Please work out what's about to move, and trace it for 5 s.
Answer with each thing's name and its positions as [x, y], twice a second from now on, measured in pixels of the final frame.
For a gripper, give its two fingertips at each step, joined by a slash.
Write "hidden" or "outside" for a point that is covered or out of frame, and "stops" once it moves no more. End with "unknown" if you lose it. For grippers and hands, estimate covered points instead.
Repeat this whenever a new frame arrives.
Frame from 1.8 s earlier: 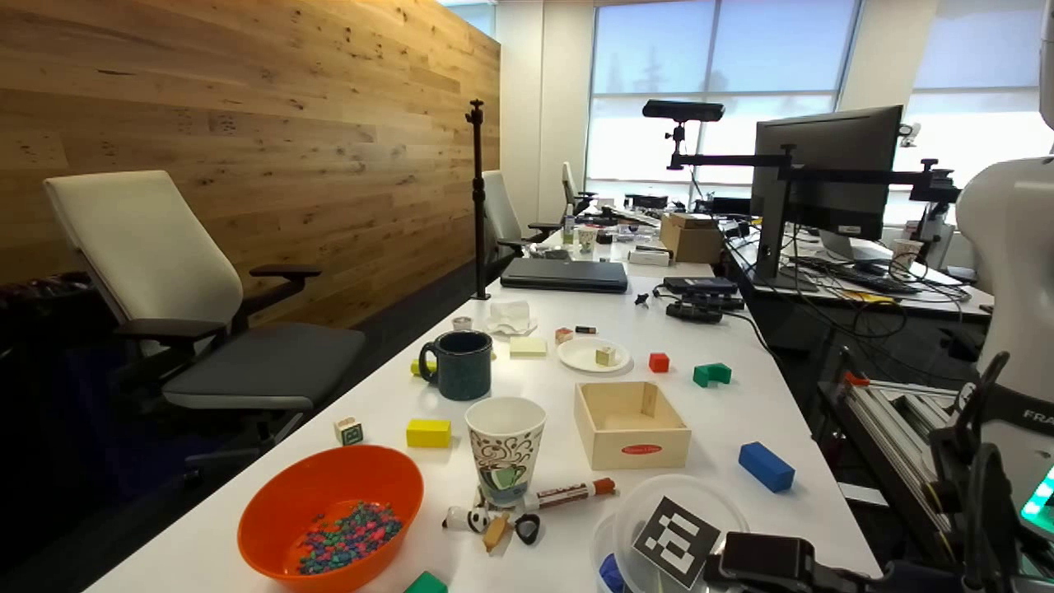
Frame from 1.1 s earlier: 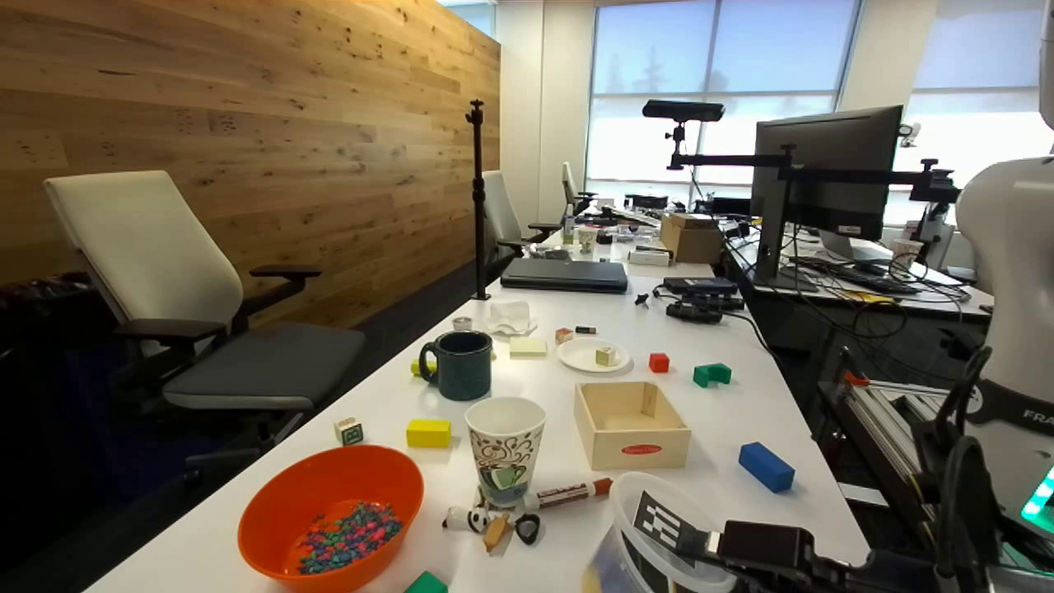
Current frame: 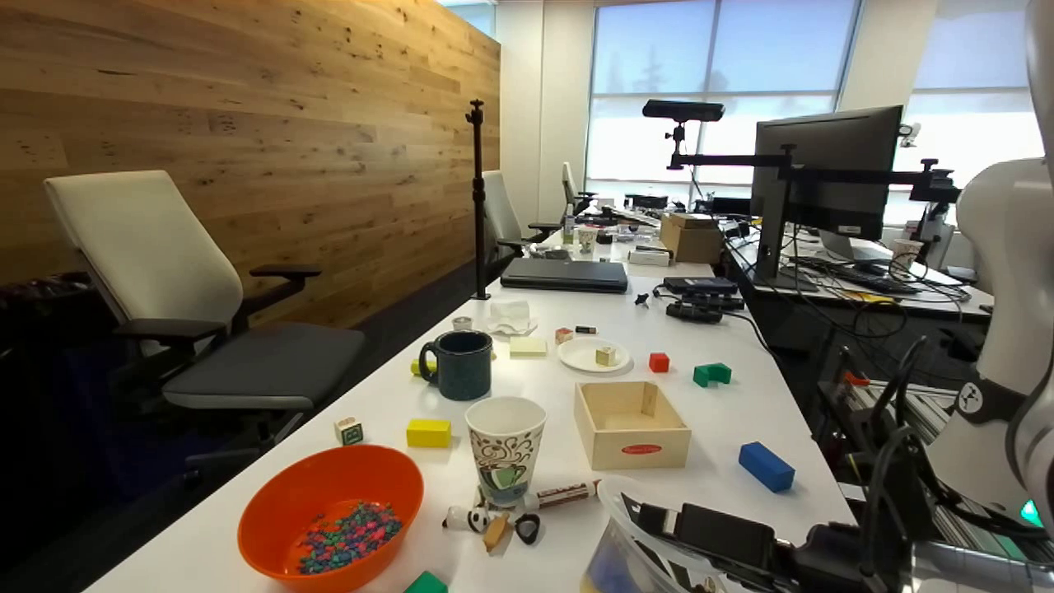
clear plastic lid with black marker tag: [652, 535] [613, 549] [575, 573] stops
clear plastic container: [637, 558] [619, 571] [619, 580] stops
gripper: [643, 522]/[683, 552] [614, 525]/[652, 546] [587, 524]/[622, 538] [577, 511]/[624, 531] [561, 474]/[610, 499] [557, 465]/[607, 495] [596, 386]/[641, 450] [543, 335]/[607, 411] [473, 316]/[544, 384] [492, 476]/[595, 524] [486, 560]/[601, 591]

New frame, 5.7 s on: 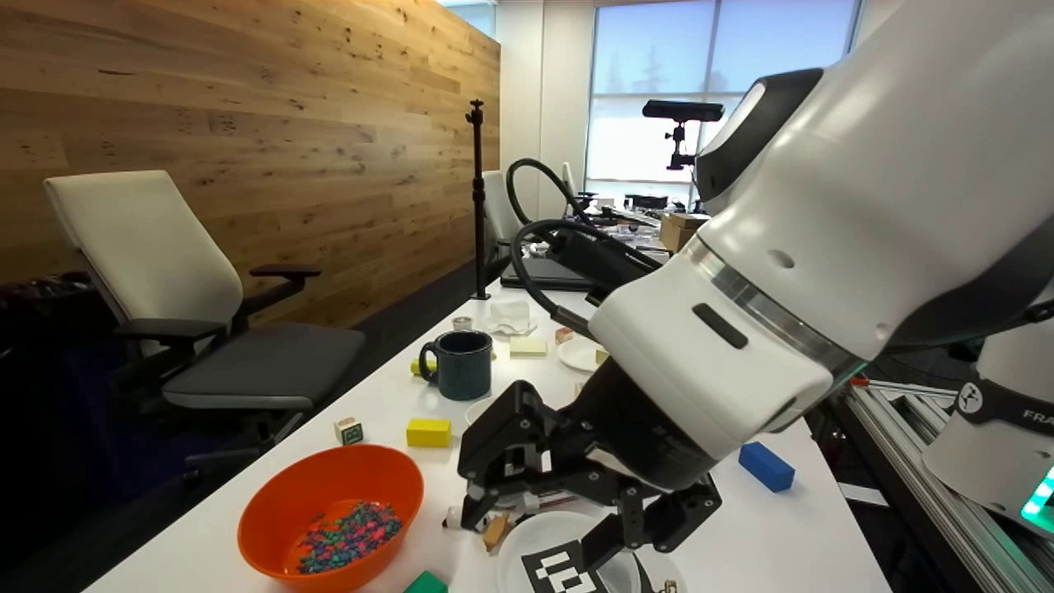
gripper: [470, 515]/[580, 556] [448, 486]/[550, 540] [478, 513]/[576, 563] [483, 520]/[585, 570] [474, 497]/[574, 548] [499, 529]/[608, 573] [527, 535]/[642, 567] [527, 522]/[634, 550] [516, 506]/[611, 534] [506, 533]/[601, 559] [512, 564]/[577, 581]

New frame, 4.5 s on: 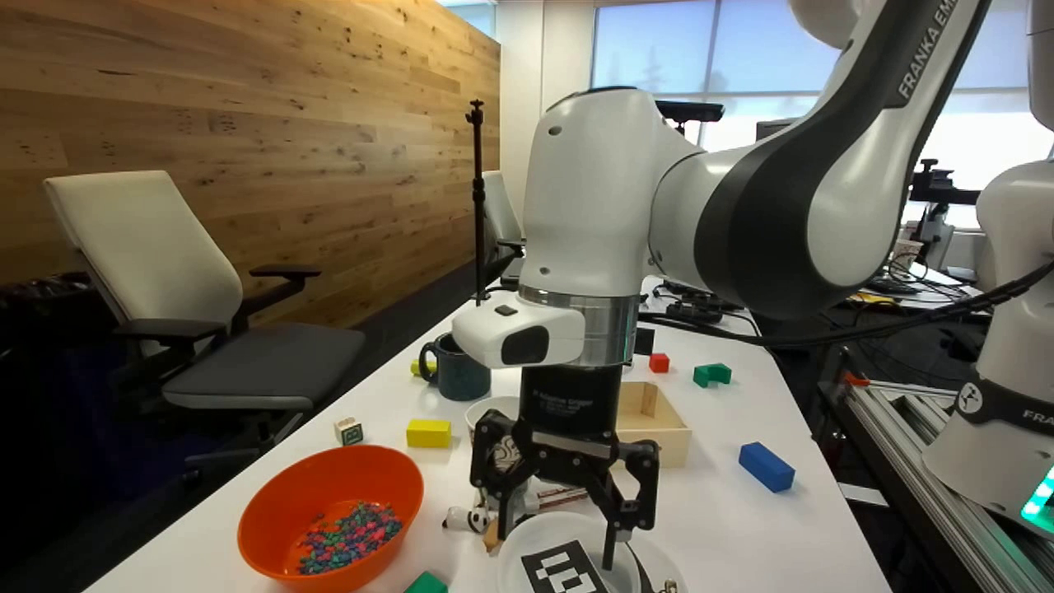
gripper: [508, 532]/[601, 558] [512, 563]/[577, 581] [502, 562]/[586, 585] [491, 559]/[589, 585] [479, 528]/[581, 556] [484, 488]/[576, 504] [473, 499]/[567, 513] [468, 514]/[561, 530] [470, 526]/[560, 541] [475, 533]/[561, 547] [481, 538]/[557, 551]

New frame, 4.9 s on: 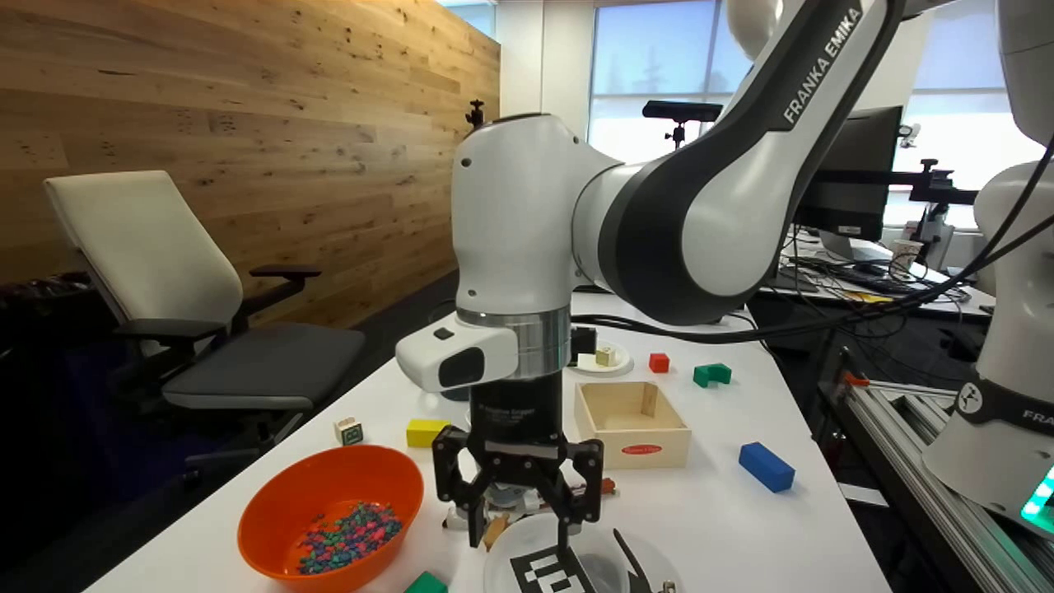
clear plastic lid with black marker tag: [557, 580] [538, 585] [520, 589] hidden hidden hidden hidden hidden hidden hidden hidden
gripper: [478, 536]/[559, 550] [496, 546]/[536, 553] [516, 551]/[516, 551] [497, 547]/[535, 554] [470, 563]/[564, 576] outside outside outside outside outside outside

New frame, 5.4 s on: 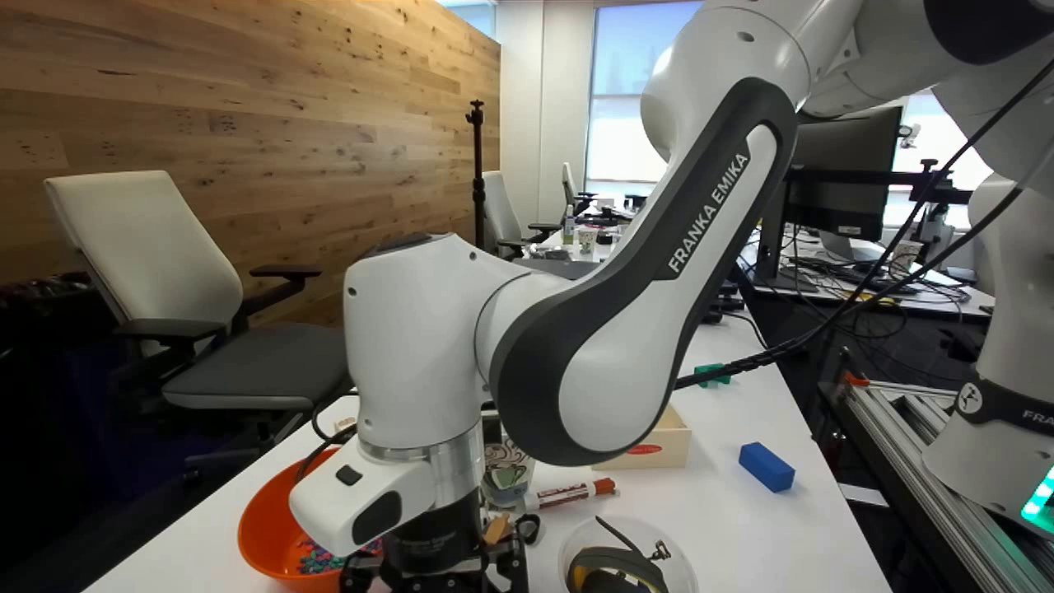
clear plastic lid with black marker tag: hidden hidden hidden hidden [488, 577] [514, 560] [549, 546] [606, 544] [652, 558] [671, 572] [670, 572]
gripper: outside outside outside outside [410, 554]/[417, 554] [418, 523]/[425, 523] [475, 514]/[482, 515] [540, 493]/[547, 494] [584, 535]/[590, 536] [603, 551]/[609, 552] [602, 548]/[608, 549]

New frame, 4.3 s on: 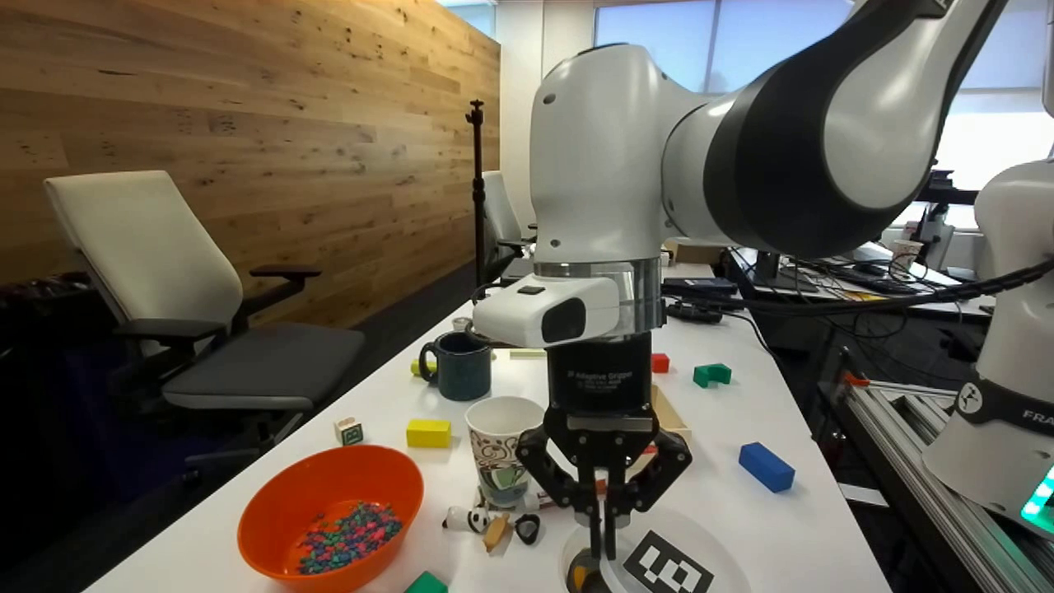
clear plastic lid with black marker tag: [672, 572] [671, 572] [669, 572] [663, 571] [647, 569] [634, 567] [637, 569] [641, 573] [641, 577] [631, 580] [631, 580]
gripper: [598, 547]/[604, 548] [603, 551]/[609, 551] [600, 546]/[606, 546] [591, 555]/[598, 555] [572, 557]/[578, 557] [564, 546]/[570, 546] [566, 550]/[572, 550] [569, 554]/[575, 554] [568, 566]/[588, 565] [541, 564]/[616, 559] [507, 527]/[616, 524]

